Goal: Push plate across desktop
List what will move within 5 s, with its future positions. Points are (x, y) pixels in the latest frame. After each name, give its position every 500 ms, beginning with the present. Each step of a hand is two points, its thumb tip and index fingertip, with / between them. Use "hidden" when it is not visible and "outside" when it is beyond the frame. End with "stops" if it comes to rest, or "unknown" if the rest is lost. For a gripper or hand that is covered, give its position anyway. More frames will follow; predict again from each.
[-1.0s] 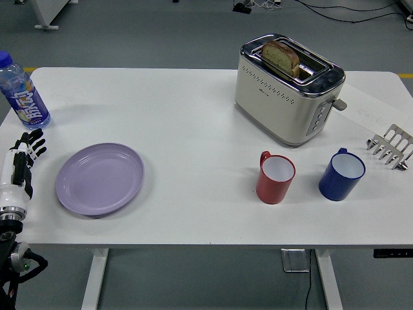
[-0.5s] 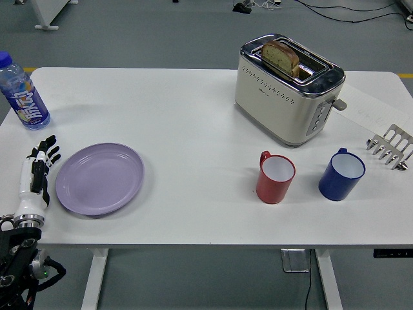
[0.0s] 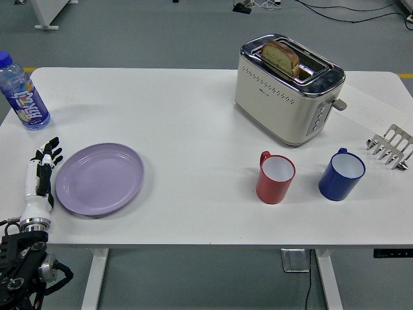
purple plate: (100, 179) (104, 178) (117, 177) (130, 178) (148, 181) (166, 187) (181, 192) (190, 194) (198, 195) (205, 196) (207, 196)
black and white robot hand: (47, 145)/(58, 138) (56, 146)/(68, 136) (66, 147)/(82, 135) (79, 148)/(96, 136) (97, 149)/(115, 137) (117, 151)/(136, 140) (134, 153)/(153, 143) (144, 153)/(164, 143) (153, 154)/(173, 145) (160, 154)/(181, 146) (154, 144)/(175, 135)

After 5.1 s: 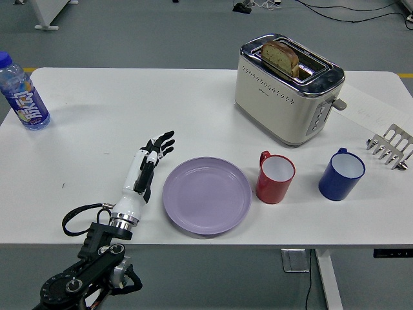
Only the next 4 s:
black and white robot hand: (152, 141)/(174, 132) (95, 108)/(113, 101) (52, 95)/(73, 93) (25, 98)/(49, 96) (8, 104)/(34, 101) (8, 104)/(34, 102) (11, 108)/(36, 106) stops

